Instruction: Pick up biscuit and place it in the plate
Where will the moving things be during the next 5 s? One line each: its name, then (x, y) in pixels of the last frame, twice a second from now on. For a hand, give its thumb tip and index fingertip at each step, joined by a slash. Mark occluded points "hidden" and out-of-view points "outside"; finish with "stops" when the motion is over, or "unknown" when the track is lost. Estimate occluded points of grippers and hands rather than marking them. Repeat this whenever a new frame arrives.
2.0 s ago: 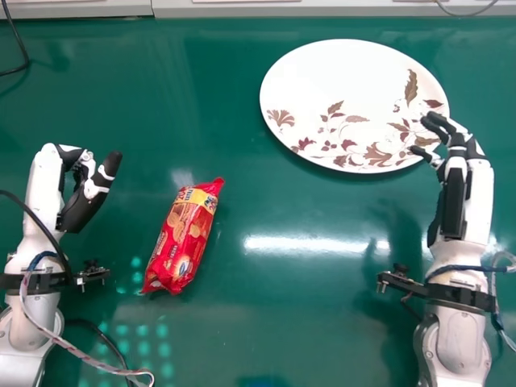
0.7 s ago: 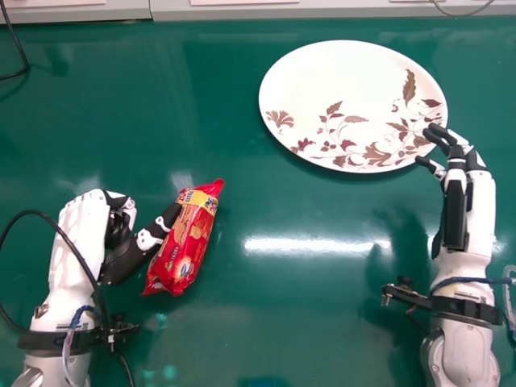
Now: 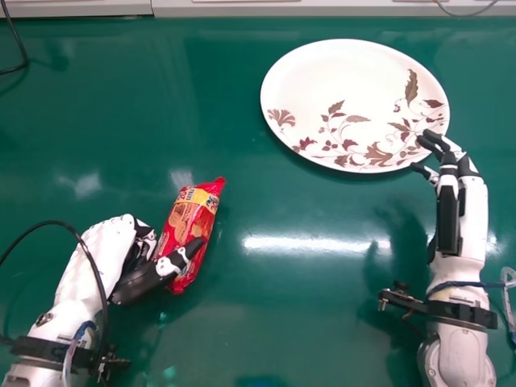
left robot hand: (200, 239)/(148, 252) (130, 212)/(123, 226) (60, 184)/(98, 200) (51, 170)/(99, 196) (139, 196)/(135, 221) (198, 227)/(152, 233) (175, 212)/(141, 224) (112, 176)/(108, 201) (50, 140)/(76, 177) (80, 149)/(71, 90) (92, 157)/(75, 55)
right robot hand: (411, 165)/(424, 131) (412, 165)/(425, 131) (414, 165)/(427, 131) (415, 164)/(429, 130) (418, 161)/(432, 128) (421, 160)/(435, 127) stops

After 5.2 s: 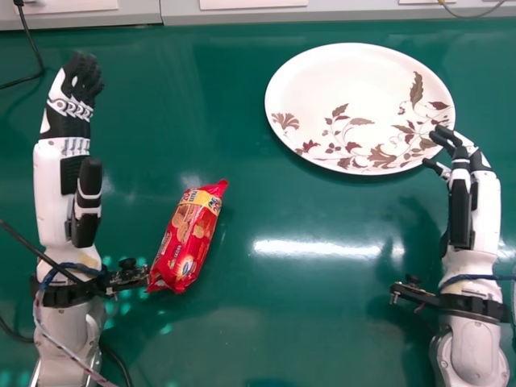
red biscuit packet: (188, 238) (185, 237) (185, 236) (185, 236) (185, 236) (185, 236) (185, 236) (185, 236) (185, 233) (183, 219) (173, 200)
left robot hand: (92, 160)/(79, 55) (141, 201)/(138, 128) (170, 206)/(151, 151) (182, 217)/(157, 166) (192, 231)/(165, 184) (197, 238)/(168, 188) (202, 244)/(171, 192) (207, 252)/(173, 198) (210, 252)/(170, 199) (206, 233)/(163, 194) (190, 210)/(153, 191)

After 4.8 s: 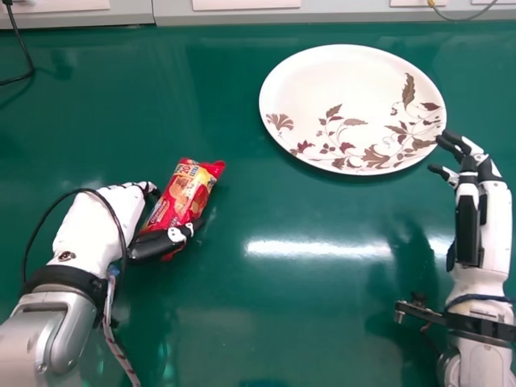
red biscuit packet: (179, 207) (169, 195) (167, 189) (171, 171) (185, 144) (220, 108) (274, 82) (329, 67) (361, 43) (357, 43) (360, 59)
left robot hand: (202, 221)/(158, 192) (182, 203)/(150, 190) (176, 195)/(148, 187) (179, 175)/(150, 175) (188, 146)/(161, 151) (222, 111)/(194, 116) (276, 88)/(246, 87) (332, 74)/(299, 68) (367, 47)/(334, 40) (366, 42)/(336, 35) (374, 48)/(339, 24)
right robot hand: (429, 167)/(443, 132) (429, 168)/(443, 135) (434, 167)/(448, 134) (435, 158)/(450, 124) (431, 143)/(445, 108) (427, 139)/(440, 104) (424, 144)/(435, 108) (422, 149)/(432, 114) (421, 149)/(432, 114) (422, 153)/(433, 118) (423, 153)/(434, 118)

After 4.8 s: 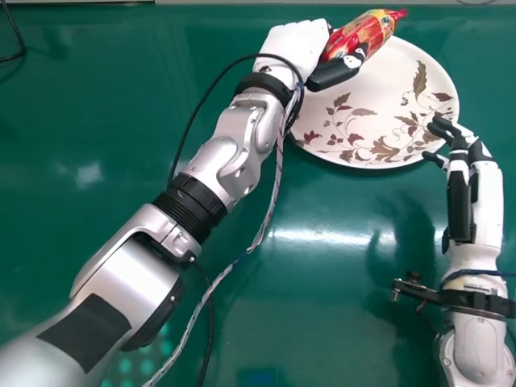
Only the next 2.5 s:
red biscuit packet: (357, 44) (365, 80) stops
left robot hand: (365, 44)/(337, 33) (387, 56)/(343, 10) (367, 31)/(314, 4) (232, 15)/(201, 4) (116, 14)/(106, 18) (81, 62)/(87, 73)
right robot hand: (422, 154)/(433, 119) (425, 152)/(435, 116) (424, 155)/(436, 119) (428, 151)/(440, 115) (435, 148)/(446, 113) (448, 148)/(462, 112)

